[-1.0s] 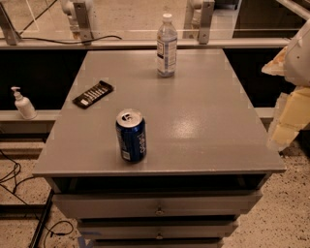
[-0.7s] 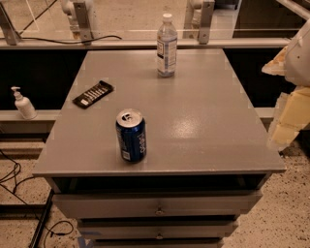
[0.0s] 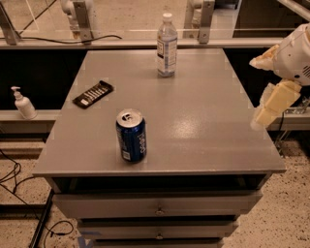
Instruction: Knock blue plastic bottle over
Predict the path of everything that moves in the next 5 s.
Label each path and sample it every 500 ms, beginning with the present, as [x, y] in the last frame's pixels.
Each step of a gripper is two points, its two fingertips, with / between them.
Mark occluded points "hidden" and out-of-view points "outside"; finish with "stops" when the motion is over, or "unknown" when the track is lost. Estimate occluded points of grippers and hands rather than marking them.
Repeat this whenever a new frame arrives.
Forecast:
clear plastic bottle with blue label: [167, 47] [167, 47] [167, 47] [167, 47] [167, 47] [167, 47] [167, 47] [167, 47] [167, 47] [171, 44] [175, 41]
robot gripper with yellow fingers: [255, 127]/[250, 63] [240, 103]/[240, 48] [220, 85]/[228, 39] [204, 74]/[218, 36] [200, 76]/[213, 38] [184, 70]/[206, 37] [171, 57]/[201, 31] [166, 48]/[197, 29] [155, 46]/[188, 32] [160, 42]/[184, 31] [164, 38]/[179, 31]

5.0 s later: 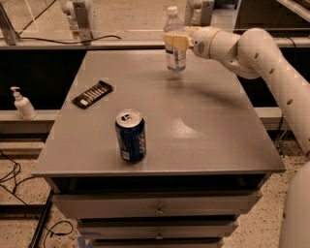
clear plastic bottle with blue label: [175, 41] [181, 28] [185, 34] [186, 49] [187, 68] [188, 82] [185, 84] [180, 85] [173, 92] [174, 95] [174, 95]
robot gripper with yellow fingers: [164, 38]/[179, 31] [168, 24]/[180, 16] [170, 31]/[178, 22] [170, 50]/[175, 39] [172, 70]/[174, 57] [174, 85]/[175, 70] [172, 88]/[173, 72] [171, 89]/[171, 68] [176, 90]/[172, 57] [187, 82]/[186, 46] [199, 79]/[207, 40]

